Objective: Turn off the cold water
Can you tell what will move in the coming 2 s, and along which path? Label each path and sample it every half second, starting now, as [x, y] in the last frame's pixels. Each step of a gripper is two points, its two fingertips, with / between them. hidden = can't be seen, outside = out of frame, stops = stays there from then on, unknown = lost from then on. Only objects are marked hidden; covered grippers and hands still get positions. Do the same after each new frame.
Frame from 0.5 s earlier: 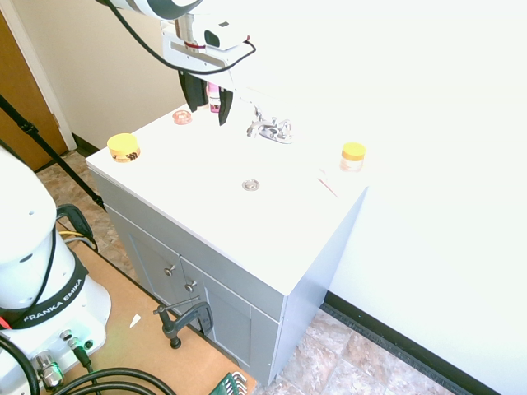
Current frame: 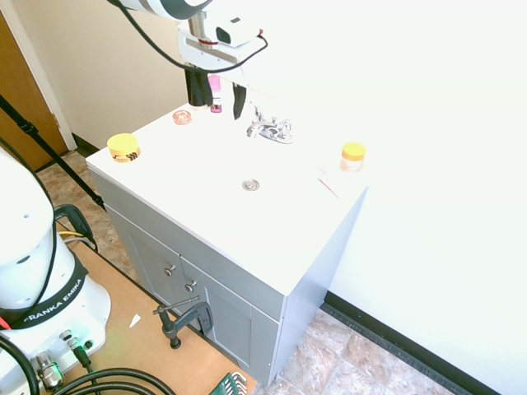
gripper: [243, 109]/[219, 94] [282, 111]/[261, 98] [297, 129]/[277, 116] [308, 135]/[288, 122] [325, 134]/[305, 121]

